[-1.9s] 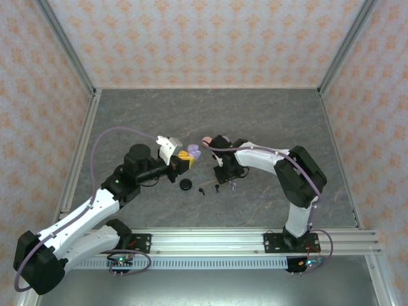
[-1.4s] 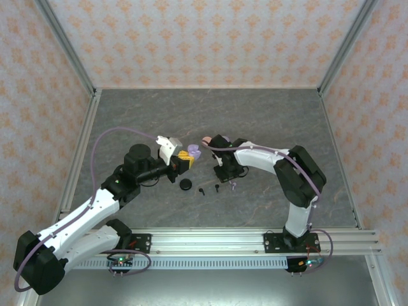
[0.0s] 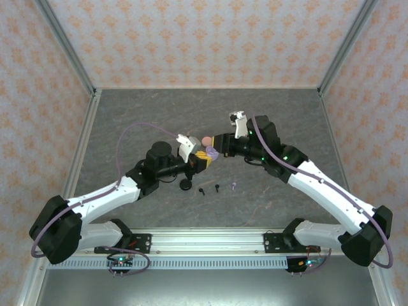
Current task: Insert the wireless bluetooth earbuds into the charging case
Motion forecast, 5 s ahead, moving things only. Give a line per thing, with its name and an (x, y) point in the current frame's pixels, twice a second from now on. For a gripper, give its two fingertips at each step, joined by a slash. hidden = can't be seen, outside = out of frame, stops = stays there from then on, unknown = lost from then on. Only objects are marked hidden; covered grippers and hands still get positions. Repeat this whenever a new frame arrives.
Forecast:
purple charging case: (212, 153) (212, 152) (212, 152) (211, 152) (211, 151) (211, 150) (210, 147) (202, 147) stops
purple earbud: hidden hidden hidden hidden hidden hidden (210, 147) (202, 148) stops
robot's left gripper: (209, 157)/(210, 158) (210, 155)/(211, 157) (210, 155)/(211, 157) (210, 155)/(211, 156) (209, 154)/(211, 156) (210, 152)/(211, 154) (209, 151)/(211, 152) (198, 152)/(200, 154) stops
robot's right gripper: (213, 139)/(216, 139) (211, 145)/(215, 145) (211, 143)/(215, 142) (209, 143)/(213, 143) (209, 143)/(212, 143) (210, 145)/(214, 144) (221, 143)/(231, 143) (236, 168)/(246, 168) (233, 181)/(240, 181) (233, 183)/(238, 183) (231, 174)/(235, 174)

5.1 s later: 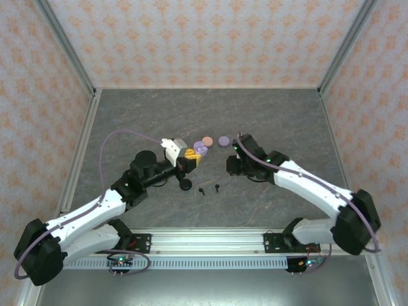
purple charging case: (200, 149) (205, 149) (207, 149) (207, 149) (208, 149) (208, 148) (209, 142) (207, 131) (207, 125) (208, 126) (208, 129)
purple earbud: (200, 150) (205, 150) (207, 150) (207, 150) (207, 150) (208, 149) (208, 142) (207, 133) (205, 127) (207, 128) hidden
purple earbud: hidden (212, 144) hidden hidden hidden (212, 147) (212, 141) (211, 131) hidden hidden hidden
robot's left gripper: (198, 154)/(199, 155) (204, 154)/(205, 156) (205, 153)/(206, 155) (205, 154)/(206, 155) (205, 154)/(206, 155) (206, 153)/(207, 154) (206, 149)/(208, 151) (204, 134)/(206, 136) (205, 131)/(206, 133) (207, 131)/(208, 133) (208, 132)/(209, 134)
robot's right gripper: (230, 165)/(234, 165) (220, 135)/(224, 134) (212, 139)/(216, 139) (210, 141)/(214, 141) (209, 145)/(213, 144) (209, 142)/(218, 140) (217, 131)/(227, 131) (215, 124)/(225, 122) (210, 122)/(218, 120) (208, 121)/(216, 117) (203, 121)/(210, 117)

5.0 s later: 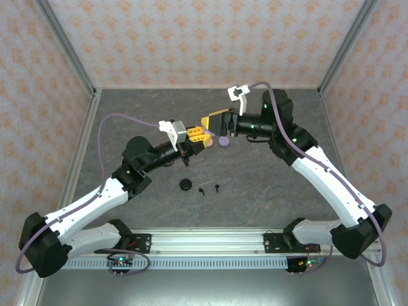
purple charging case: (208, 129) (210, 129) (210, 130) (211, 133) (210, 140) (208, 151) (205, 158) (205, 159) (205, 159) hidden hidden
robot's left gripper: (208, 132)/(209, 134) (209, 133)/(210, 135) (209, 134)/(210, 136) (209, 135)/(210, 137) (208, 138)/(210, 140) (203, 160)/(204, 160) (204, 162)/(206, 162) (196, 159)/(204, 160) (176, 141)/(189, 141) (144, 152)/(159, 146) (135, 161)/(148, 153)
robot's right gripper: (203, 121)/(210, 117) (209, 121)/(216, 115) (203, 127)/(211, 122) (206, 124)/(211, 119) (216, 121)/(229, 117) (238, 129)/(258, 130) (236, 129)/(256, 131) (234, 137)/(252, 137) (210, 162)/(227, 156) (179, 181)/(191, 171) (168, 190)/(178, 180)

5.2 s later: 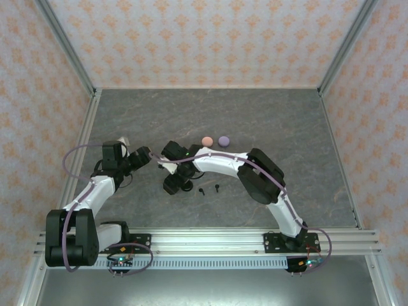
black charging case: (187, 185) (190, 190) hidden hidden hidden (201, 152) (202, 152) (202, 152) (203, 151) (203, 149) (199, 144)
robot's left gripper: (135, 161)/(149, 153) (136, 163)/(149, 154) (136, 163)/(150, 154) (136, 163)/(150, 154) (140, 161)/(153, 153) (158, 148)/(169, 146) (182, 147)/(191, 149) (197, 148)/(203, 150) (200, 148)/(203, 150) (199, 149)/(201, 150) (196, 146)/(197, 147)
robot's right gripper: (170, 190)/(179, 181) (178, 194)/(187, 183) (186, 196)/(194, 185) (190, 198)/(196, 188) (193, 191)/(198, 183) (200, 158)/(206, 150) (201, 151)/(206, 141) (201, 151)/(206, 141) (201, 151)/(206, 142) (201, 157)/(213, 139) (212, 152)/(226, 139)

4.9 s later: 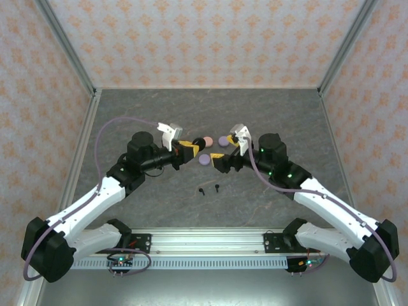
black charging case: (199, 144) (198, 143) (197, 141) (195, 143) (182, 149) (178, 151) (174, 153) (172, 155) (179, 153) (185, 152) (190, 151)
robot's left gripper: (196, 146)/(197, 147) (195, 145)/(196, 147) (194, 144)/(195, 146) (194, 145)/(195, 147) (180, 152)/(182, 154) (170, 159)/(172, 160) (169, 159)/(171, 160) (170, 159)/(172, 161) (171, 160)/(173, 161) (181, 156)/(182, 157) (190, 152)/(192, 154)
robot's right gripper: (212, 154)/(227, 139) (205, 143)/(216, 134) (204, 136)/(215, 128) (207, 135)/(218, 127) (214, 157)/(225, 154) (200, 182)/(210, 180) (199, 189)/(206, 187) (201, 190)/(205, 188) (202, 180)/(206, 179) (206, 146)/(210, 144) (195, 141)/(199, 139)

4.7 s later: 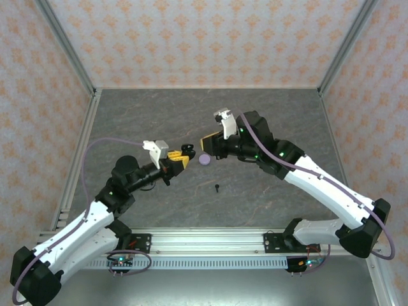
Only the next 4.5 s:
black charging case: (188, 152) (191, 150) (193, 149) (193, 148) (193, 147) (193, 146) (193, 145) (185, 150) (181, 154) (180, 157)
robot's left gripper: (186, 155)/(187, 157) (191, 153)/(192, 154) (191, 152)/(192, 154) (191, 152)/(193, 154) (192, 150)/(193, 152) (191, 150)/(193, 151) (191, 149)/(192, 150) (184, 153)/(185, 155) (178, 158)/(179, 160) (178, 161)/(180, 163)
robot's right gripper: (202, 141)/(205, 139) (192, 142)/(195, 140) (190, 144)/(194, 142) (190, 139)/(194, 137) (190, 140)/(194, 138) (189, 141)/(193, 139) (190, 142)/(198, 137) (216, 143)/(228, 141) (214, 180)/(224, 177) (213, 186)/(220, 184)

